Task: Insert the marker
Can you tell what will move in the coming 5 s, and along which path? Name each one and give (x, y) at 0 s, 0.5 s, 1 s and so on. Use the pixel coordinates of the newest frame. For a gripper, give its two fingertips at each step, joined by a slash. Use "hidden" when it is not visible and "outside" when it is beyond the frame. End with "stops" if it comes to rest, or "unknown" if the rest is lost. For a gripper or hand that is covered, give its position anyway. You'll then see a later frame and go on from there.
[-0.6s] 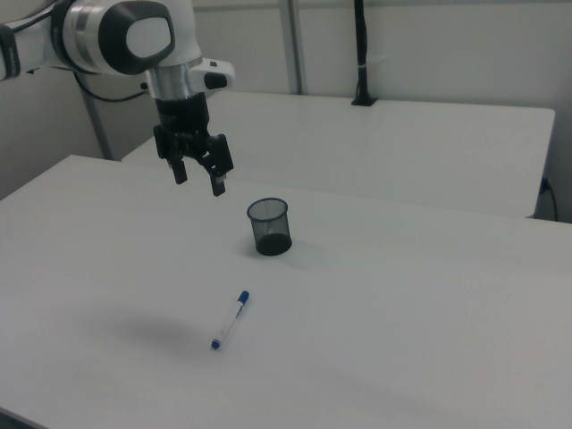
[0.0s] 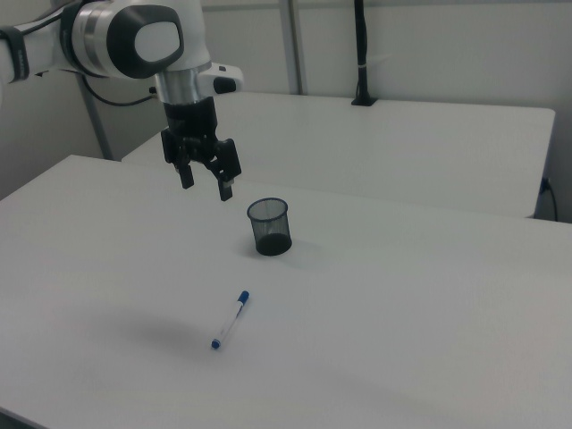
blue and white marker: (231, 320) (231, 320) (231, 320) (231, 320) (231, 320) (231, 320) (230, 320) (231, 315) (240, 274) (256, 231) (272, 187)
gripper: (227, 198)/(192, 187) (233, 199)/(198, 188) (249, 233)/(216, 223) (252, 267)/(219, 262) (253, 285)/(227, 282) (254, 293)/(232, 291) (251, 298)/(237, 297) (248, 298)/(241, 297) (258, 246)/(251, 245) (277, 167)/(271, 167) (291, 136)/(285, 135)

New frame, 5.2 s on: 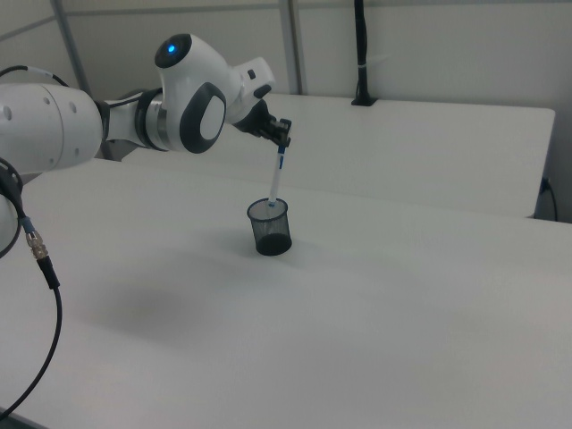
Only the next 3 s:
blue and white marker: (277, 173) (276, 192) (274, 210) (273, 222) stops
gripper: (288, 143)/(282, 142) (282, 160)/(276, 159) (287, 175)/(269, 170) (288, 175)/(264, 169) (260, 178)/(228, 170) (220, 190)/(187, 181) (208, 193)/(174, 183)

